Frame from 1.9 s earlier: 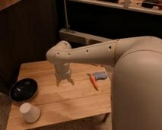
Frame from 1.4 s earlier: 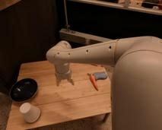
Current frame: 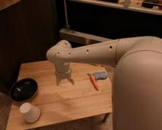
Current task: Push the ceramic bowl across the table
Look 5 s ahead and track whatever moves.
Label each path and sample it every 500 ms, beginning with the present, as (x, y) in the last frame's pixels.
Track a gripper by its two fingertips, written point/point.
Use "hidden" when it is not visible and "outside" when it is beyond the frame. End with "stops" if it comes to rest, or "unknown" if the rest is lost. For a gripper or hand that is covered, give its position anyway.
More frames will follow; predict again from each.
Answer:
robot's right gripper: (58, 84)/(73, 82) (51, 73)/(64, 72) (36, 64)/(38, 64) (14, 62)/(15, 62) outside/(0, 64) outside/(0, 64) outside outside outside/(1, 61) (1, 63)/(2, 62) outside

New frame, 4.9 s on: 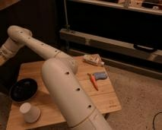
robot's right gripper: outside outside (4, 68)/(5, 68) outside/(0, 68) outside/(0, 68) (5, 71)/(5, 70) (1, 70)/(2, 70) outside/(2, 67) outside outside outside

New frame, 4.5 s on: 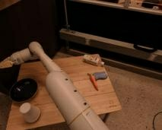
robot's right gripper: outside outside outside outside outside outside outside outside (3, 76)/(3, 75) (8, 77)/(8, 76) (12, 78)/(12, 77)

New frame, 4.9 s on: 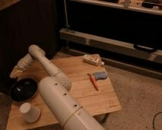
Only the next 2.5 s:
robot's right gripper: (11, 77)/(11, 77) (13, 78)/(13, 77) (13, 79)/(13, 79) (15, 79)/(15, 78) (17, 78)/(17, 77) (18, 79)/(18, 78)

